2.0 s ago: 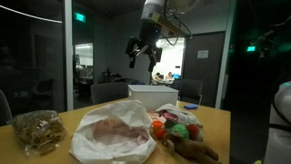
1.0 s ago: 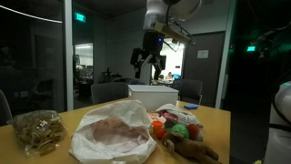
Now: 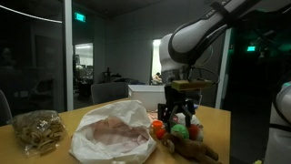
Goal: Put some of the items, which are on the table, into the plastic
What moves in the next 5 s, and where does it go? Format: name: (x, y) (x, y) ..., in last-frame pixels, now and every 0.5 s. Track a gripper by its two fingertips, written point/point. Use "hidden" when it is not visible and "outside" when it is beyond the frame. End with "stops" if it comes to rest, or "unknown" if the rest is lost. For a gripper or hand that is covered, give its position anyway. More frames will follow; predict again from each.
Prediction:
brown plush animal: (189, 148) (189, 148) (189, 148) (188, 147) (175, 127) (155, 125) (133, 126) (114, 127) (130, 132) (130, 132) (128, 133)
white plastic bag: (114, 133) (114, 133) (114, 133) (114, 133) (114, 133) (114, 133) (114, 133) (114, 134) (119, 134) stops
gripper: (188, 126)/(169, 132) (188, 136)/(169, 142) (191, 145)/(177, 151) (186, 146)/(181, 148) (175, 124)/(172, 125) (148, 99)/(144, 100) (117, 106)/(113, 106) (116, 127)/(112, 128) (132, 131)/(129, 133) (130, 128)/(125, 131) (135, 119)/(121, 123)

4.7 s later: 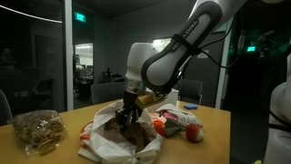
plush radish with green leaves: (184, 130) (184, 130) (184, 130) (184, 130) (184, 131) (183, 130) (181, 125) (172, 108) (155, 96) (145, 111) (135, 125)
gripper: (132, 126)/(123, 131) (144, 113)/(129, 115) (177, 106)/(162, 109) (182, 109)/(166, 113) (201, 124)/(185, 130) (199, 134)/(186, 140) (195, 132)/(190, 135) (182, 113)/(181, 114) (162, 103)/(161, 103) (155, 114)/(154, 114) (152, 128)/(151, 129)

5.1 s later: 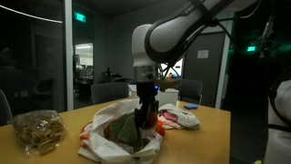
plush radish with green leaves: (134, 127) (131, 131) (128, 134) (131, 131) (132, 129) stops
yellow tub with orange lid: (158, 127) (158, 127) (158, 127) (158, 127) (158, 127) (158, 127) (158, 127) (158, 120) (159, 113) (150, 117) (139, 123)
gripper: (150, 128)/(149, 129) (146, 129)/(145, 130) (144, 137)/(141, 140) (155, 119)/(145, 122) (168, 114)/(156, 114) (171, 122)/(158, 123) (163, 126)/(150, 128) (162, 126)/(156, 128) (162, 116)/(156, 117) (148, 105)/(141, 106) (133, 111)/(127, 112)

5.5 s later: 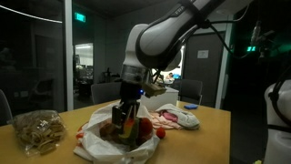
plush radish with green leaves: (134, 130) (135, 131) (137, 130) (139, 127) stops
yellow tub with orange lid: (128, 128) (123, 137) (126, 141) stops
small red toy fruit: (161, 133) (161, 133) (161, 133) (161, 133) (161, 133) (161, 133) (161, 133) (162, 132) (163, 127) (157, 116) (142, 109)
gripper: (126, 129)/(120, 133) (120, 140)/(113, 146) (127, 139)/(117, 147) (142, 121)/(131, 123) (169, 119)/(157, 123) (176, 128)/(162, 134) (174, 128)/(160, 134) (170, 132)/(159, 136) (168, 132)/(161, 135) (163, 115)/(156, 118) (145, 110)/(137, 113)

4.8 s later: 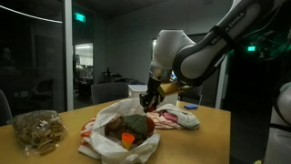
small red toy fruit: (151, 108) (131, 114) (119, 129) (116, 137) stops
gripper: (153, 109)/(146, 112) (132, 112)/(123, 116) (123, 126)/(114, 131) (122, 129)/(107, 136) (143, 111)/(128, 118) (169, 106)/(155, 111) (180, 110)/(165, 114) (168, 108)/(153, 109) (156, 111)/(141, 113) (156, 113)/(143, 116) (148, 116)/(137, 118)

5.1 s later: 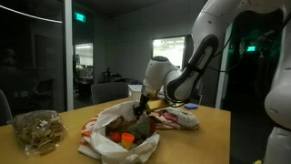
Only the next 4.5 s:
gripper: (146, 117)/(137, 119) (143, 121)/(142, 121) (145, 116)/(144, 116) (154, 106)/(153, 106) (157, 108)/(156, 109) (165, 92)/(164, 92) (169, 92)/(161, 94) stops

